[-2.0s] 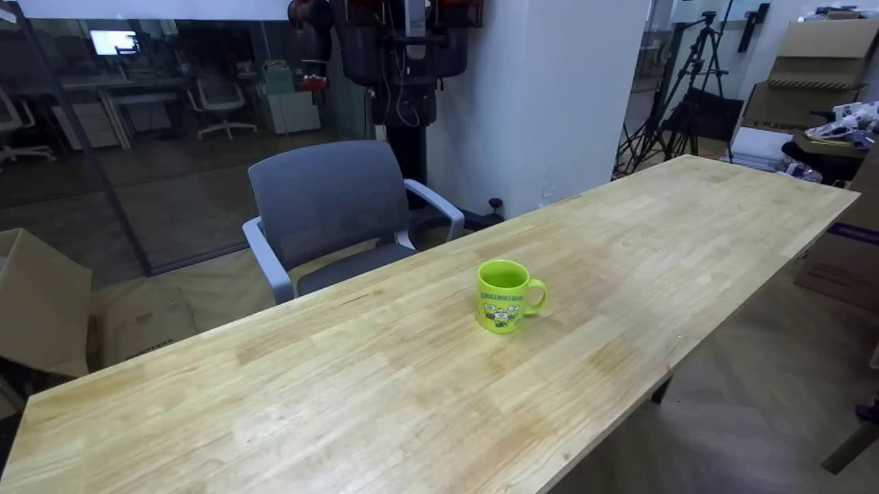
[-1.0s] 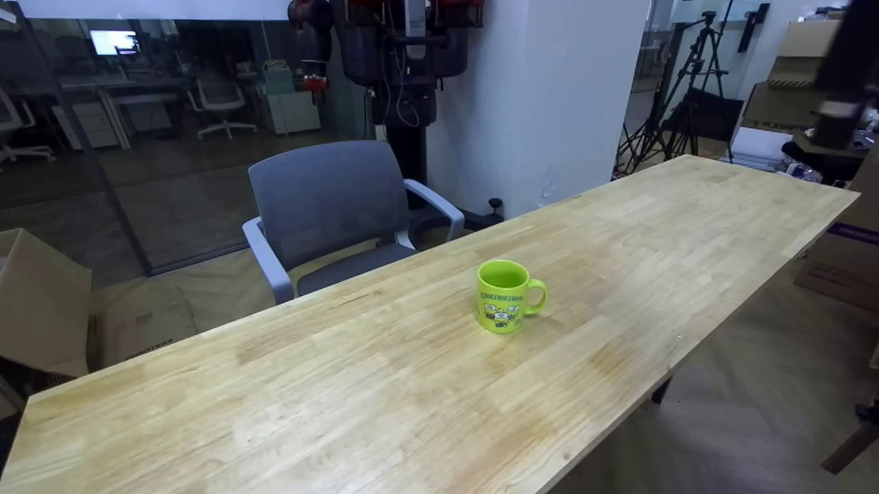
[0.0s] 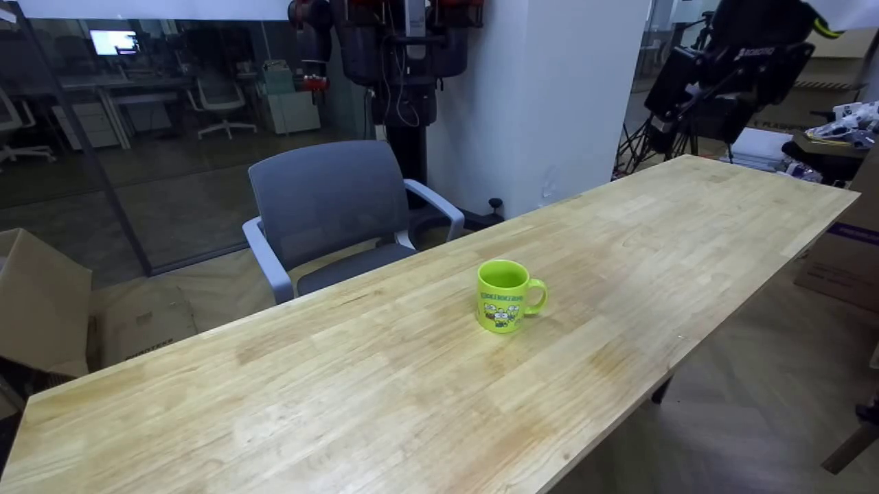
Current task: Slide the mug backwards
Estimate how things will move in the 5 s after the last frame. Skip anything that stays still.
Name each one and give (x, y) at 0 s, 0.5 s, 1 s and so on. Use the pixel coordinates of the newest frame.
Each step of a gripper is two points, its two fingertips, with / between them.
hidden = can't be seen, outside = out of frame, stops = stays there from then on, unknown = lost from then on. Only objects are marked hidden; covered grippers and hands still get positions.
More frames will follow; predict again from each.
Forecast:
gripper: (721, 137)/(658, 147) (709, 168)/(651, 175) (691, 172)/(635, 180) (679, 171)/(627, 184) (665, 175)/(616, 189) (655, 184)/(611, 203) (598, 202)/(559, 222) (587, 215)/(554, 238) (557, 226)/(531, 251) (539, 232)/(517, 258) (526, 247)/(506, 271)

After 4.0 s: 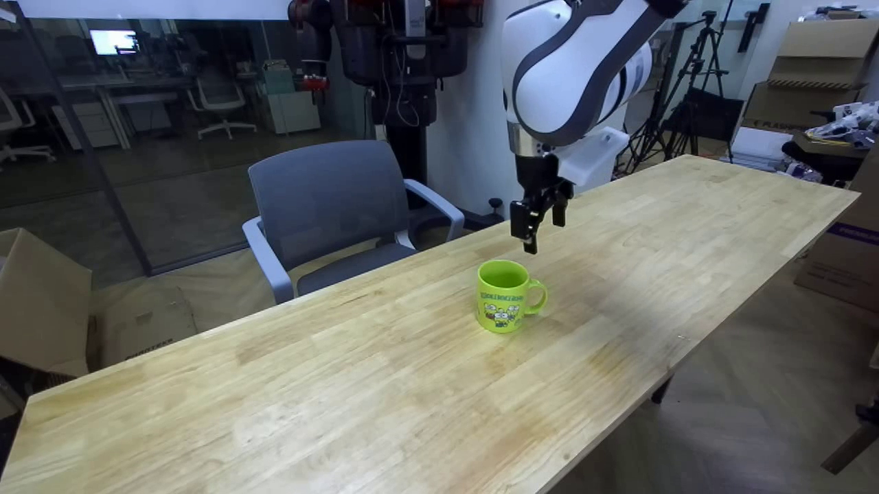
green mug: (507, 296) (507, 296) (507, 296) (507, 297) (510, 298) (512, 299) (512, 299) (514, 299) (531, 300) (562, 303) (594, 301)
gripper: (557, 226)/(531, 251) (539, 232)/(517, 258) (526, 247)/(506, 271) (524, 263)/(514, 279) (516, 276)/(514, 280) (516, 276)/(515, 279) (515, 276)/(514, 279) (516, 275)/(516, 278) (520, 278)/(519, 280) (565, 284)/(562, 287) (618, 284)/(614, 286)

